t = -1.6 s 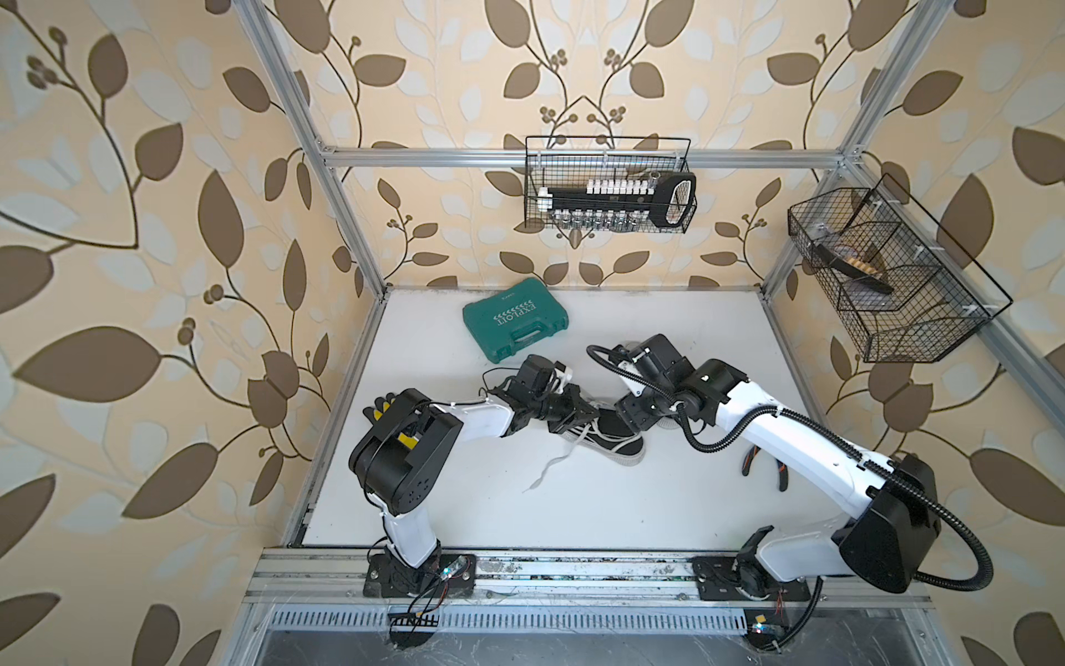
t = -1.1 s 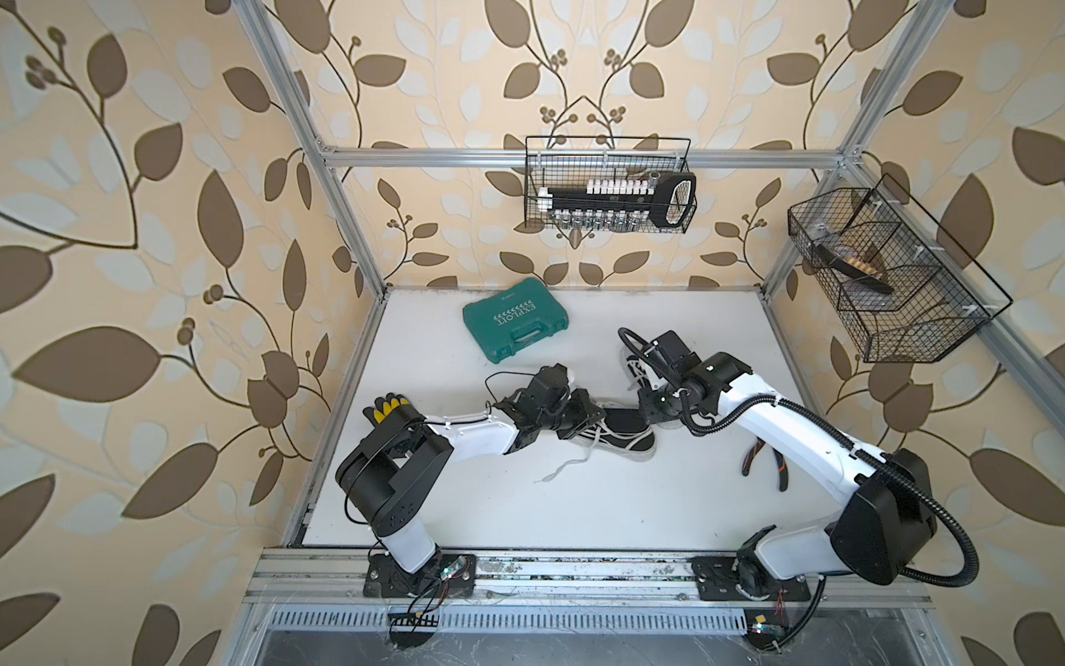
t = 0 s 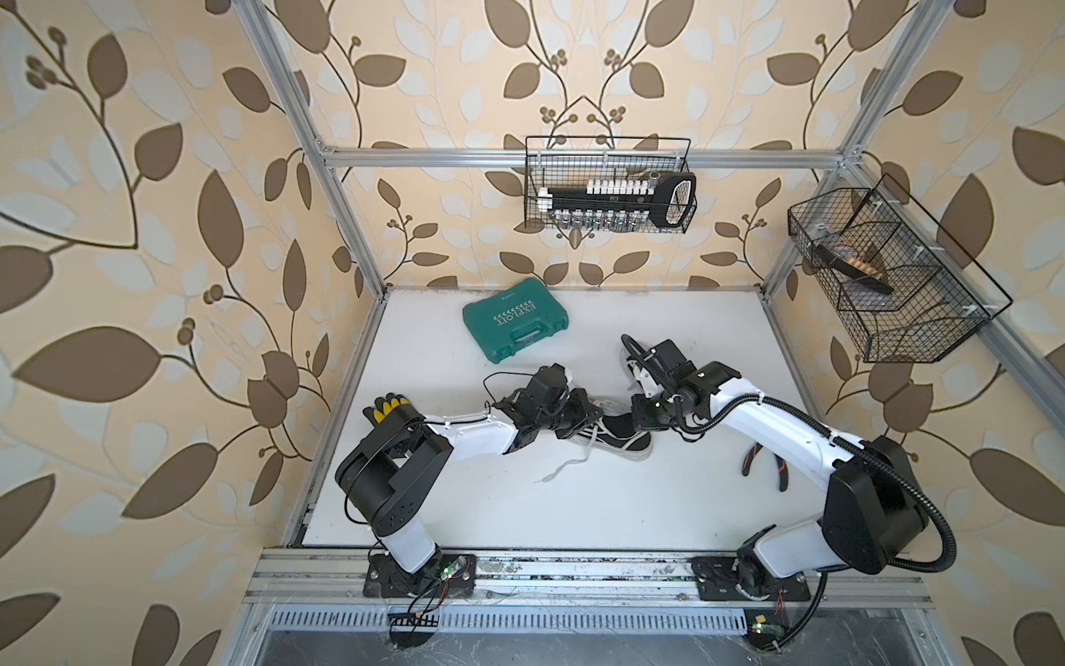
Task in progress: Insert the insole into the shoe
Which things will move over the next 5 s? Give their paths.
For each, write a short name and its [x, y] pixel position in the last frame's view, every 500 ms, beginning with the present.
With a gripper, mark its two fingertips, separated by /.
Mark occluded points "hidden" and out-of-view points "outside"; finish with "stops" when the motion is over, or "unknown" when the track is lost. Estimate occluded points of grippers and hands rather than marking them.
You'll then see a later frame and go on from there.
robot's right gripper: [635, 423]/[636, 423] [625, 428]/[626, 427] [636, 432]/[646, 429] [635, 417]/[639, 416] [623, 420]/[624, 419] [633, 415]/[634, 415] [643, 415]/[643, 415] [646, 422]/[646, 421] [651, 435]/[652, 435] [646, 448]/[647, 448] [629, 455]/[630, 455]

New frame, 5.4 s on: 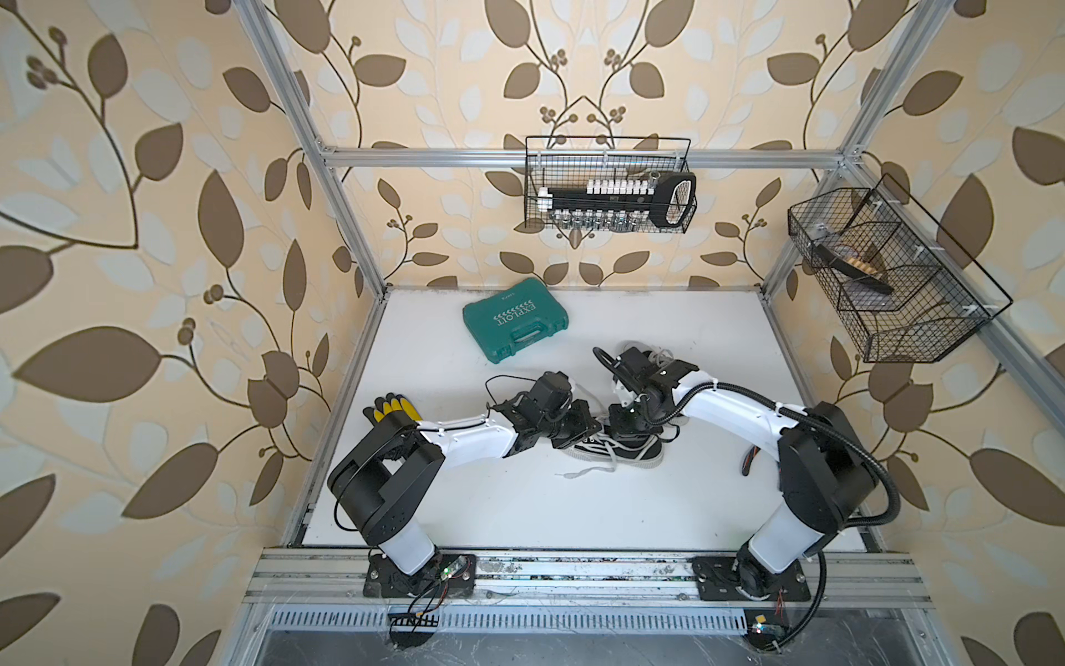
black sneaker with long loose white lace: [609, 433] [606, 433] [612, 432] [614, 431] [612, 431] [604, 386] stops
robot's left gripper: [599, 427]/[599, 426] [606, 420]/[607, 420] [623, 431]/[640, 433] [597, 412]/[622, 414] [503, 412]/[524, 405] [495, 421]/[516, 412] [497, 422]/[518, 414] [496, 416]/[519, 407] [550, 401]/[572, 394] [569, 403]/[590, 396] [536, 386]/[572, 379]
robot's right gripper: [618, 438]/[618, 438] [651, 405]/[652, 405] [673, 420]/[674, 420] [655, 414]/[671, 411] [628, 427]/[635, 422] [621, 391]/[622, 391] [614, 389]/[635, 391] [659, 376]/[687, 376] [669, 396]/[692, 395] [650, 399]/[669, 400] [667, 371]/[711, 372]

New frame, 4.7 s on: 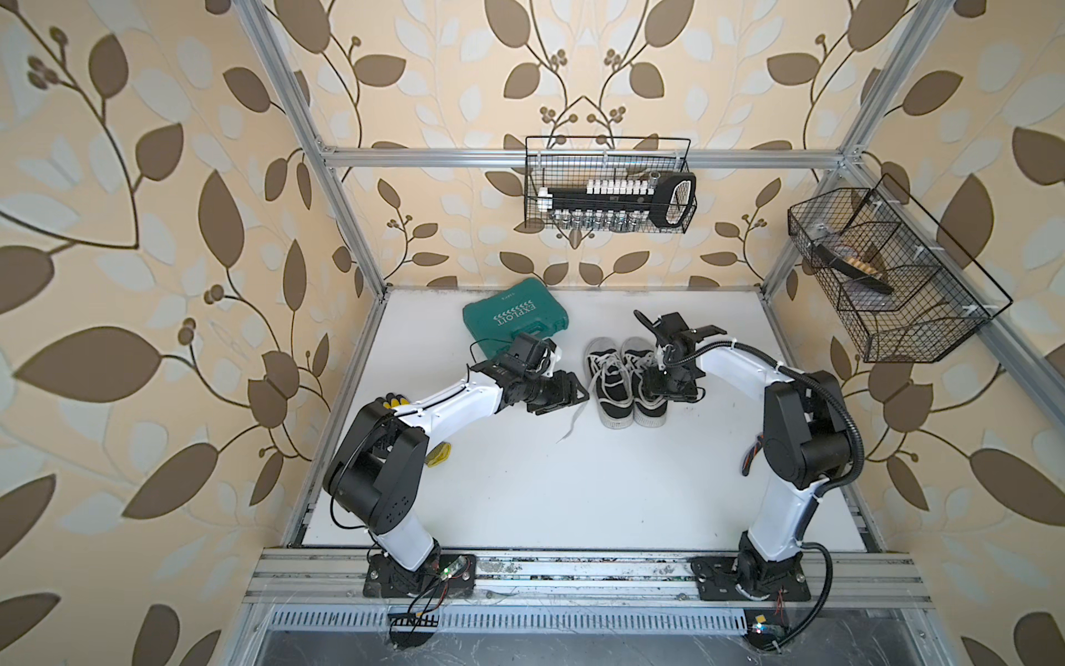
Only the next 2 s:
robot's left gripper: [566, 403]/[588, 397] [473, 373]/[515, 372] [416, 392]/[459, 387] [424, 395]/[465, 390] [425, 391]/[465, 387]
robot's right gripper: [646, 398]/[673, 399] [687, 371]/[732, 374] [704, 371]/[749, 379] [710, 386]/[753, 395] [696, 378]/[738, 383]

